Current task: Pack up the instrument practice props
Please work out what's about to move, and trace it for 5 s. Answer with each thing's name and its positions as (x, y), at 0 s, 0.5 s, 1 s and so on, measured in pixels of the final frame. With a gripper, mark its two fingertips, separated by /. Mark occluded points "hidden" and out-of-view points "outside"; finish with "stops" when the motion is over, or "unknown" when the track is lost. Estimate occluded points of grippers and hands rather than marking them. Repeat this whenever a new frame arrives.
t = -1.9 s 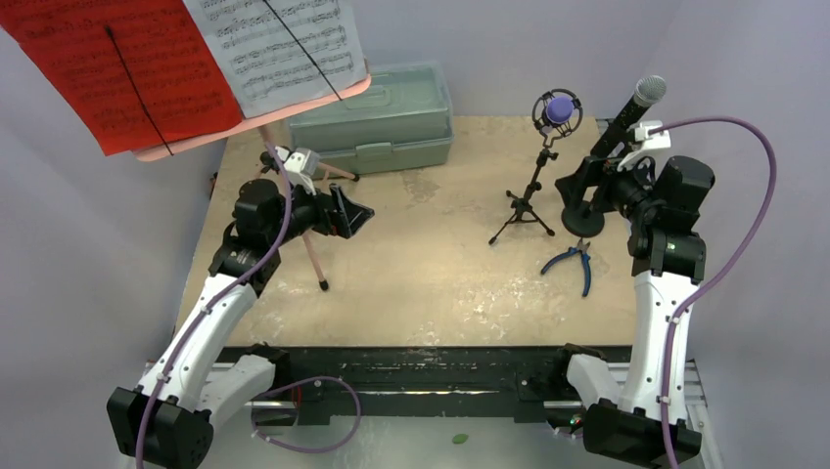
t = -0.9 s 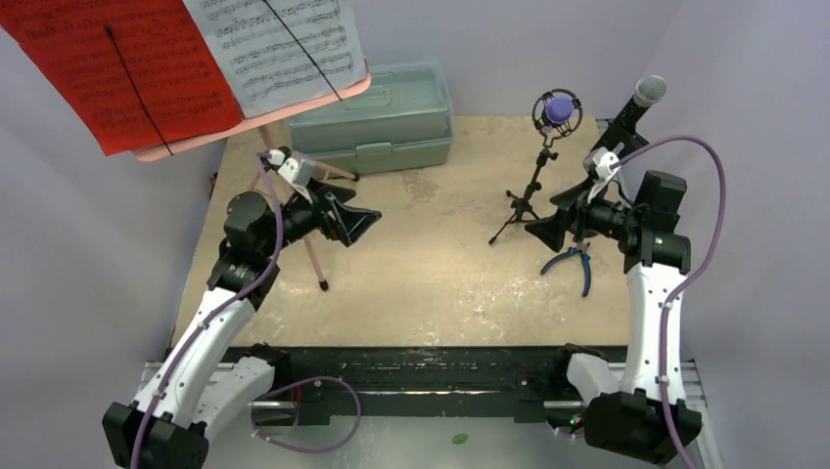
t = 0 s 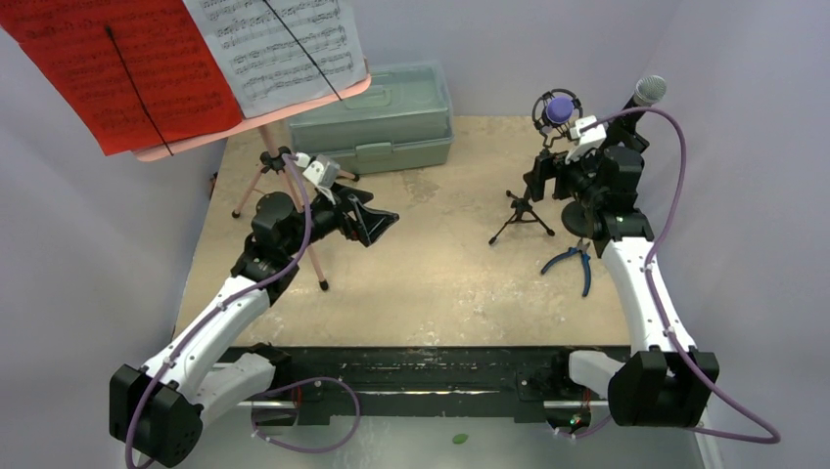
purple microphone: (556, 114) (556, 114) (552, 114) (538, 117) (489, 131) (465, 145) (465, 149) (467, 149) (465, 149) (450, 148) (444, 154)
black tripod microphone stand with shock mount: (537, 170) (537, 170) (535, 170) (523, 173) (483, 190) (464, 202) (465, 205) (467, 205) (465, 205) (453, 206) (447, 210)
robot's left gripper: (373, 195)/(397, 215) (374, 197)/(399, 214) (375, 198)/(400, 214) (386, 206)/(408, 224) (417, 220)/(439, 248) (440, 220)/(462, 247) (454, 207)/(474, 230) (470, 207)/(480, 219) (476, 211)/(478, 213) (460, 211)/(462, 213) (448, 212)/(457, 219)
robot's right gripper: (525, 175)/(562, 163) (524, 162)/(558, 155) (529, 154)/(552, 150) (519, 158)/(532, 154) (471, 178)/(479, 171) (455, 198)/(461, 187) (457, 201)/(464, 189) (462, 219)/(479, 191) (479, 239)/(491, 204) (485, 247)/(494, 211) (486, 251)/(494, 215)

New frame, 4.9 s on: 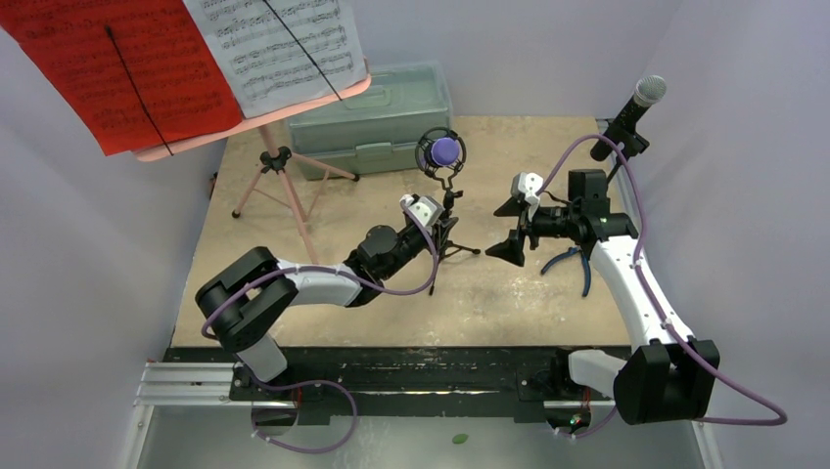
robot's left gripper: (452, 212)/(457, 217) (436, 210)/(458, 227) (428, 215)/(456, 237) (422, 211)/(452, 235) (432, 190)/(462, 221) (439, 156)/(469, 195) (445, 133)/(466, 178) (428, 118)/(450, 158) (443, 130)/(459, 165) (448, 141)/(457, 164) (454, 134)/(465, 158)

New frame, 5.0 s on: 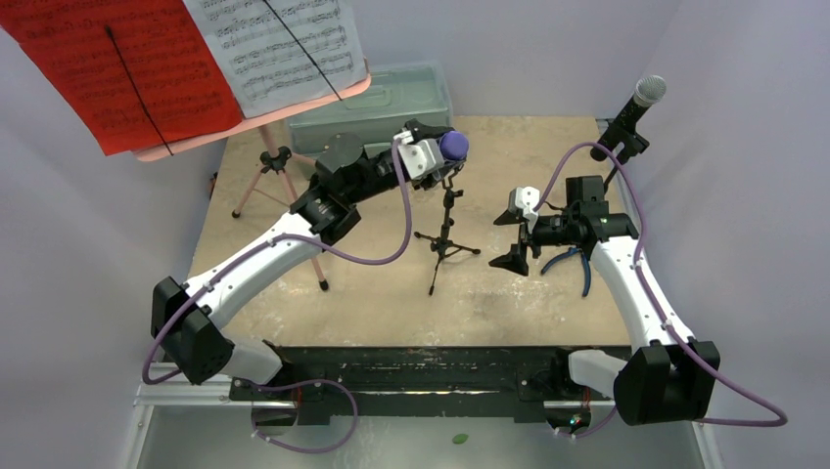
purple microphone: (450, 149) (448, 138) (437, 136) (405, 160) (370, 199) (354, 224) (355, 225) (361, 215) (362, 222) (357, 225) (356, 216)
robot's left gripper: (455, 132)/(465, 157) (458, 113)/(470, 140) (440, 107)/(454, 137) (402, 133)/(418, 159) (365, 168)/(384, 185) (355, 206)/(374, 216) (361, 200)/(379, 209) (374, 178)/(390, 187) (375, 180)/(390, 189) (366, 193)/(380, 201) (362, 174)/(382, 184)

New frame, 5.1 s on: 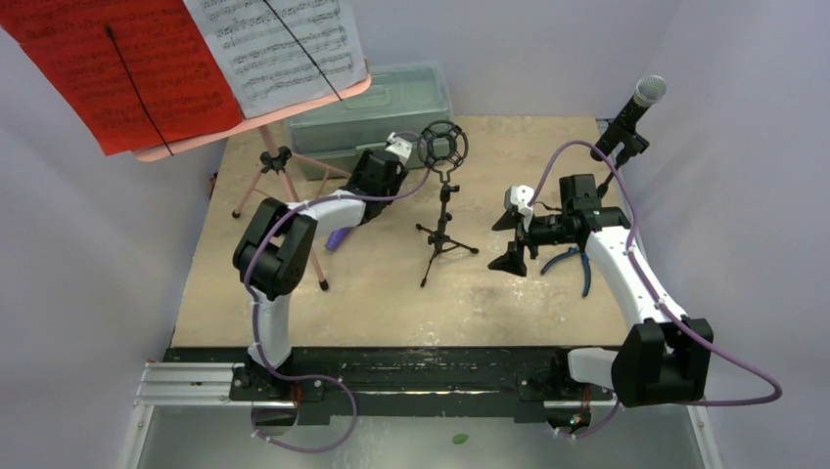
black tripod microphone stand with shock mount: (445, 203) (445, 203) (445, 203) (445, 203) (445, 203) (445, 203) (445, 203) (449, 205) (457, 210) (458, 214) (459, 219)
robot's left gripper: (361, 175)/(383, 185) (365, 187)/(389, 197) (370, 213)/(395, 223) (390, 224)/(410, 238) (420, 218)/(440, 246) (442, 205)/(457, 225) (449, 207)/(457, 218) (454, 209)/(457, 212) (462, 219)/(465, 223) (466, 226)/(468, 230) (469, 233)/(470, 236)
robot's right gripper: (488, 265)/(492, 229) (488, 266)/(492, 230) (488, 266)/(492, 230) (488, 266)/(492, 231) (488, 266)/(492, 231) (488, 267)/(492, 231) (488, 267)/(491, 232) (488, 267)/(491, 232) (484, 267)/(483, 235) (476, 263)/(472, 238) (470, 253)/(468, 236)

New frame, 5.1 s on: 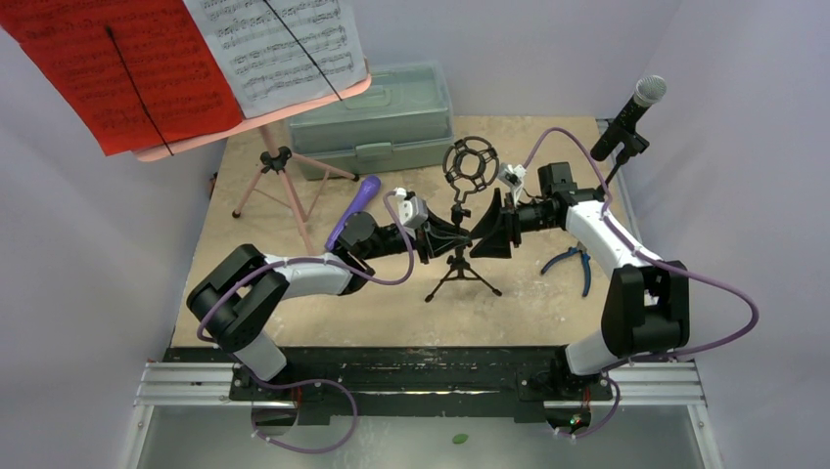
robot's right gripper: (470, 253)/(468, 237) (468, 247)/(466, 240) (467, 247)/(465, 242) (468, 252)/(466, 247) (473, 265)/(470, 256) (473, 256)/(473, 247) (468, 270)/(466, 237) (462, 252)/(462, 231) (459, 249)/(461, 236) (458, 251)/(459, 243) (457, 251)/(457, 247)

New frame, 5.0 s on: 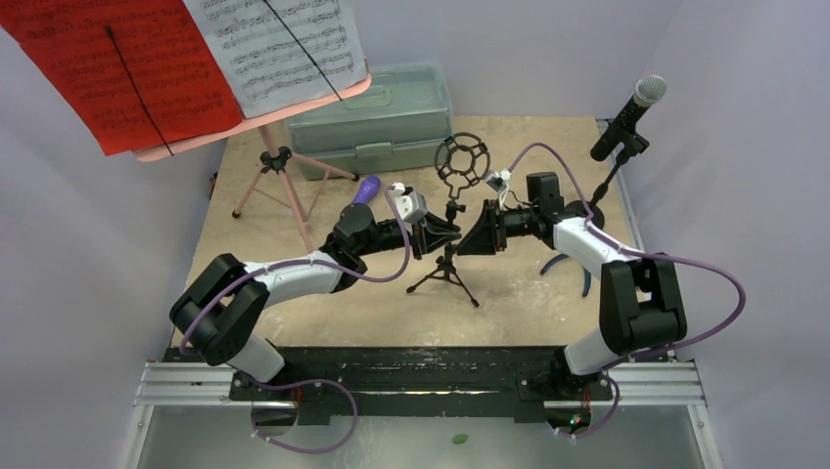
robot's right gripper: (457, 251)/(457, 248) (461, 251)/(461, 249) (462, 255)/(462, 250) (468, 272)/(468, 238) (467, 260)/(469, 237) (458, 259)/(458, 248) (459, 259)/(459, 252) (460, 259)/(460, 251) (462, 259)/(461, 253) (462, 260)/(462, 256) (463, 253)/(463, 247)

